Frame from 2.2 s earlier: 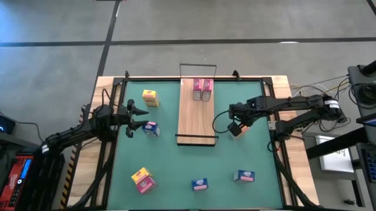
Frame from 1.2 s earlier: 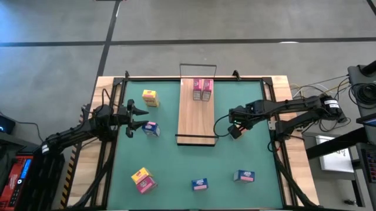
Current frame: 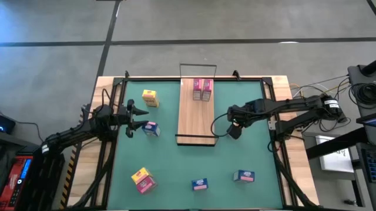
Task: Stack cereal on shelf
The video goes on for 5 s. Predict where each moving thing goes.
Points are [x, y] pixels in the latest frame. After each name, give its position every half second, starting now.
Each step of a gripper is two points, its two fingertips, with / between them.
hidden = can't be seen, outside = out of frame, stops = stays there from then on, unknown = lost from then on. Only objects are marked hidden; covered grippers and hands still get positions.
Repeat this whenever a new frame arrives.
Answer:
yellow cereal box: [236, 127] [230, 121] [223, 118] [217, 115] [211, 113] [208, 110] [205, 108] [203, 108] [202, 107] stops
robot's right gripper: [232, 129]/[238, 121] [228, 125]/[232, 115] [222, 122]/[225, 111] [215, 119]/[216, 108] [210, 118]/[210, 107] [206, 116]/[205, 105] [202, 113]/[202, 102] [202, 111]/[201, 100] stops

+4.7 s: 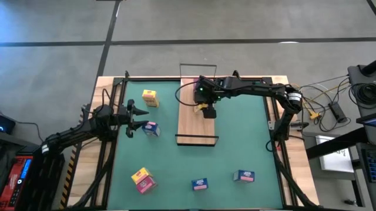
robot's right gripper: [201, 109]/[200, 98] [201, 110]/[201, 98] [201, 109]/[201, 96] [200, 108]/[200, 95] [205, 107]/[206, 94] [217, 112]/[221, 99] [229, 124]/[238, 114] [232, 138]/[244, 131] [229, 149]/[240, 142] [223, 159]/[233, 151] [224, 167]/[235, 159]

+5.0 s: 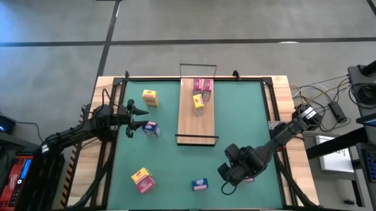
robot's right gripper: [224, 167]/[235, 159] [225, 170]/[236, 162] [228, 169]/[240, 162] [233, 173]/[247, 169] [237, 172]/[252, 170] [242, 173]/[258, 175] [249, 170]/[265, 174] [247, 169]/[261, 177] [243, 173]/[256, 185] [243, 175]/[256, 187] [246, 173]/[259, 184]

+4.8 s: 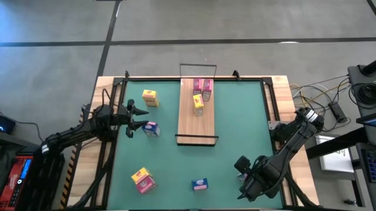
blue cereal box: [246, 176] [246, 176] [246, 176] [246, 175] [246, 174] [245, 173] hidden [244, 159] [241, 132] [229, 118] [214, 118]
robot's right gripper: [246, 174]/[259, 185] [246, 172]/[260, 183] [244, 170]/[258, 182] [244, 170]/[258, 183] [244, 170]/[257, 182] [244, 169]/[256, 179] [243, 168]/[254, 175] [240, 156]/[252, 156] [238, 136]/[248, 129] [227, 120]/[234, 110] [214, 120]/[216, 109]

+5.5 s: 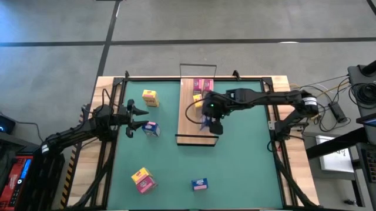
blue cereal box: [207, 123] [201, 126] stops
robot's right gripper: [206, 125]/[206, 114] [200, 129]/[200, 119] [200, 129]/[199, 119] [199, 131]/[199, 120] [198, 132]/[197, 119] [197, 130]/[197, 117] [202, 124]/[204, 110] [222, 121]/[231, 110] [233, 136]/[245, 130] [230, 160]/[244, 157] [222, 173]/[233, 166]

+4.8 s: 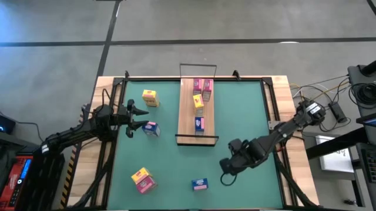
blue cereal box: [200, 185] [200, 185] [200, 185] [200, 185] [200, 185] [200, 185] [201, 184] [203, 182] [218, 165] [234, 148] [241, 132]
robot's right gripper: [228, 167]/[241, 161] [214, 180]/[223, 171] [208, 185]/[211, 170] [208, 190]/[206, 173] [206, 194]/[202, 178] [202, 194]/[198, 178] [201, 191]/[198, 180] [203, 185]/[202, 178] [217, 165]/[220, 159] [233, 150]/[237, 147] [241, 133]/[247, 132]

